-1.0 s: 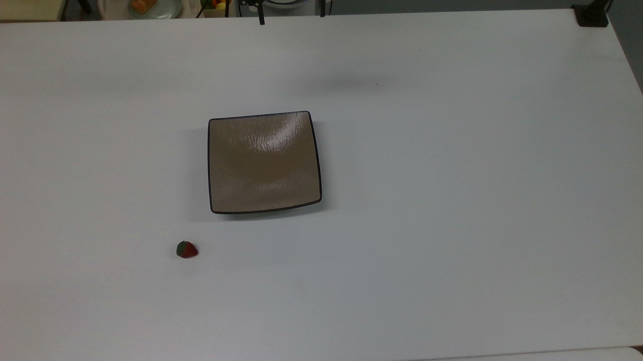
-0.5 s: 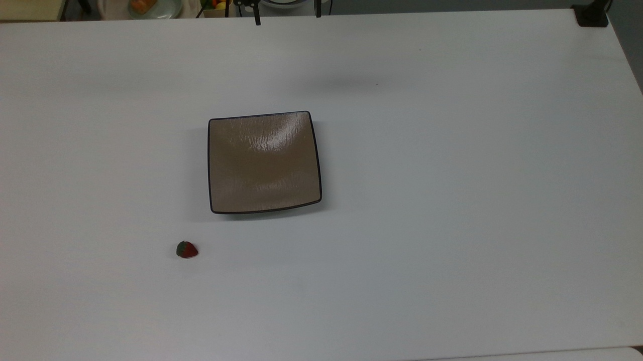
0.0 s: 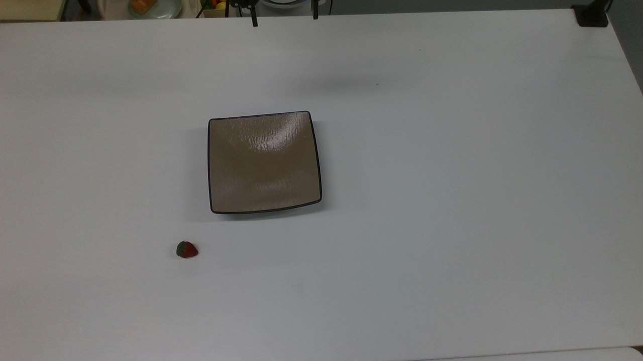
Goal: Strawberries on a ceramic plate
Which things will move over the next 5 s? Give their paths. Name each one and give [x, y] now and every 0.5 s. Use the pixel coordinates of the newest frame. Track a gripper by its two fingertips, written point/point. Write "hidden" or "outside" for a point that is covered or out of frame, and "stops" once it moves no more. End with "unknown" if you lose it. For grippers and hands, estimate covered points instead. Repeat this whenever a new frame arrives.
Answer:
red strawberry with green top: [187, 250] [187, 250] [187, 250] [187, 250] [187, 250] [187, 250] [187, 250] [187, 250] [186, 250] [179, 250] [170, 232]
gripper: [256, 23]/[310, 17] [245, 37]/[299, 31] [198, 68]/[253, 66] [165, 112]/[219, 114] [140, 163]/[191, 168] [138, 207]/[186, 213] [147, 237]/[193, 243] [161, 249]/[207, 254] [169, 253]/[202, 256] [175, 256]/[193, 258] [155, 242]/[174, 244]

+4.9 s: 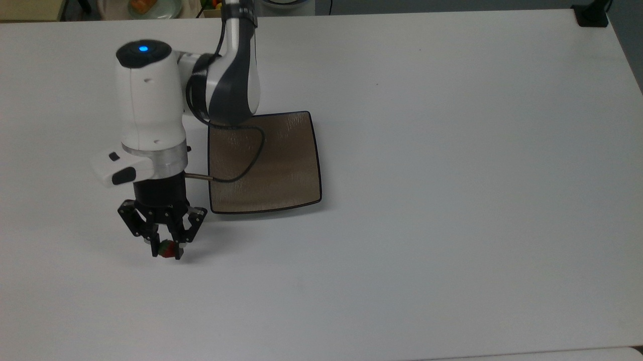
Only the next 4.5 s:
red strawberry with green top: [168, 249] [174, 194] [194, 146] [233, 118] [249, 129] [258, 149] [259, 164] [262, 170] stops
gripper: [159, 253]/[178, 256] [153, 203]/[174, 205] [183, 147]/[205, 146] [227, 122]/[246, 119] [246, 135]/[264, 132] [250, 158]/[267, 155] [250, 170]/[268, 167] [244, 170]/[288, 162] [238, 121]/[288, 114] [237, 43]/[292, 39]

